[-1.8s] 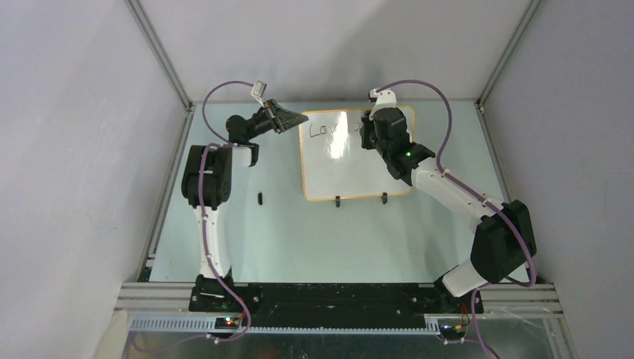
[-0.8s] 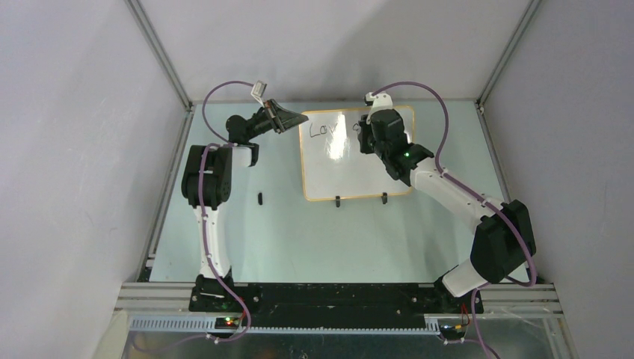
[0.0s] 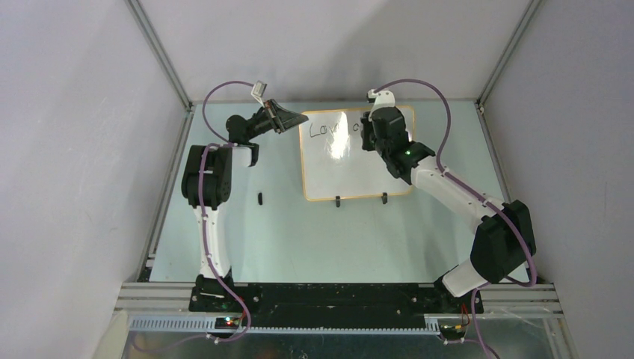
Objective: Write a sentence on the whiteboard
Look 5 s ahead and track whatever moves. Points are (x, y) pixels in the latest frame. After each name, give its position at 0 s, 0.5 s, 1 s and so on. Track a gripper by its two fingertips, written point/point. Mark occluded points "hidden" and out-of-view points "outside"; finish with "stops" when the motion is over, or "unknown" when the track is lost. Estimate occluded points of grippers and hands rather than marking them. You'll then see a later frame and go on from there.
robot's right gripper: (365, 132)/(367, 132) (366, 131)/(368, 130) (366, 131)/(368, 131) (366, 134)/(368, 134) (366, 141)/(368, 141) (364, 146)/(366, 145) (358, 145)/(359, 145) (365, 140)/(367, 139) (373, 131)/(375, 131) stops

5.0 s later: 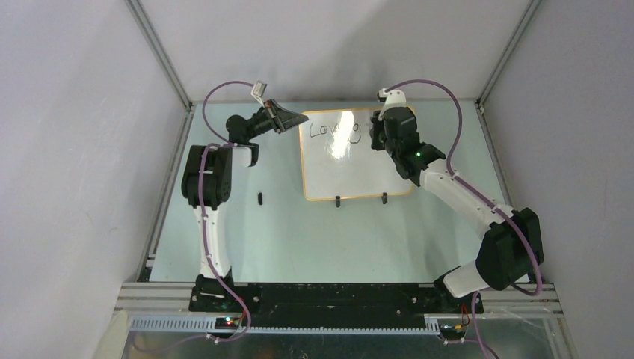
robot's right gripper: (373, 131)/(375, 131) (372, 129)/(374, 129) (373, 131)/(375, 130) (374, 133)/(376, 132) (372, 137)/(374, 136) (373, 136)/(375, 136) (373, 134)/(375, 134) (373, 131)/(375, 131) (376, 129)/(378, 129) (381, 130)/(383, 129) (385, 125)/(387, 125)

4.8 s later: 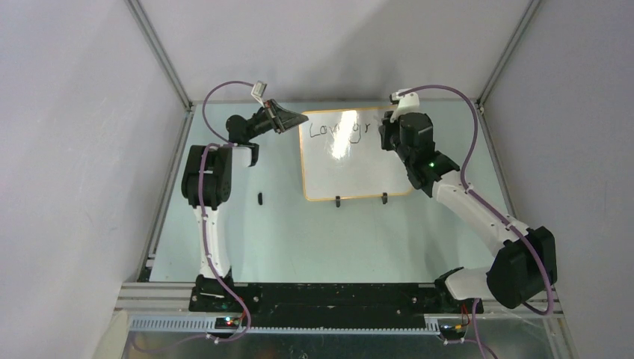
black marker: (384, 127) (386, 129) (387, 131) (386, 129) (386, 121) (385, 120) (384, 116) (383, 114) (381, 114) (377, 116) (377, 119)

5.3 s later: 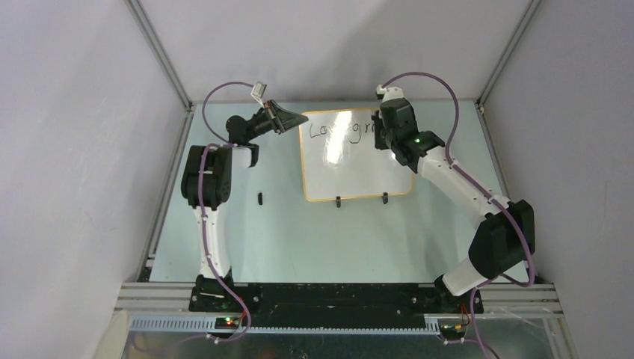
black marker: (377, 122) (383, 121) (384, 118) (384, 116) (383, 114) (386, 118) (397, 113) (399, 115) (398, 115) (395, 115) (392, 115)
robot's right gripper: (380, 135)/(381, 135) (387, 136)/(388, 136) (387, 130)/(389, 129) (385, 127)/(387, 126) (386, 128)/(388, 128) (388, 132)/(390, 131) (396, 125)/(399, 125) (399, 128)/(401, 128) (397, 128)/(399, 128) (394, 127)/(396, 127) (391, 130)/(393, 130)

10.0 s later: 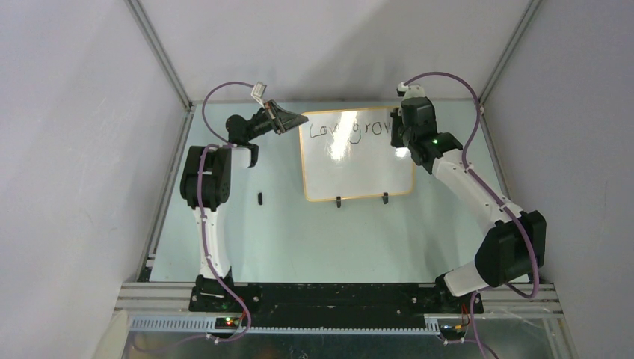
black marker: (395, 119) (395, 116) (395, 115) (396, 113) (397, 114) (399, 120) (400, 119) (401, 114) (402, 110) (408, 110) (408, 110)
robot's right gripper: (395, 133)/(397, 133) (395, 128)/(397, 128) (396, 128)/(398, 128) (396, 127)/(398, 126) (397, 127)/(399, 127) (399, 135)/(401, 135) (401, 134)/(403, 134) (401, 127)/(403, 127) (401, 123)/(403, 123) (408, 124)/(410, 124) (408, 124)/(410, 124)

